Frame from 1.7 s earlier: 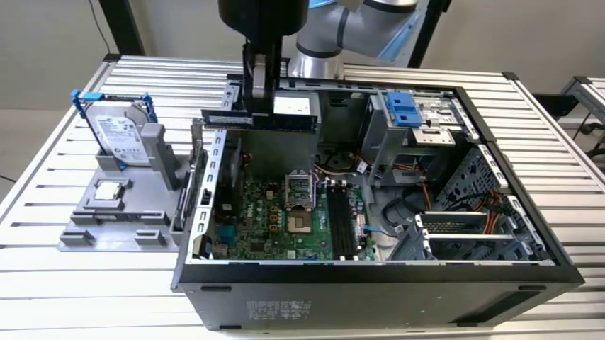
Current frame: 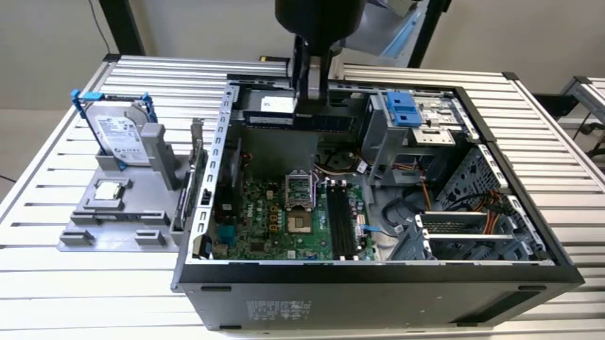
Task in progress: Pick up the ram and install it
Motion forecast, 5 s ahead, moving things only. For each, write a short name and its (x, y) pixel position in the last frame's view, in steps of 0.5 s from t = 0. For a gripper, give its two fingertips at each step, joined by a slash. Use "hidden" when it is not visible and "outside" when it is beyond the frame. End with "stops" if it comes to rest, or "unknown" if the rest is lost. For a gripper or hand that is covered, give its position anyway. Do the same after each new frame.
RAM stick: (299, 122) (310, 122) (322, 122) (335, 123) (346, 123) (357, 124) (369, 124) (376, 124) (380, 123) stops
gripper: (300, 123)/(300, 123) (311, 123)/(311, 123) (323, 124)/(323, 124) (335, 124)/(335, 124) (346, 124)/(346, 124) (357, 125)/(357, 125) (368, 125)/(368, 125) (378, 125)/(378, 125) (381, 125)/(381, 125) stops

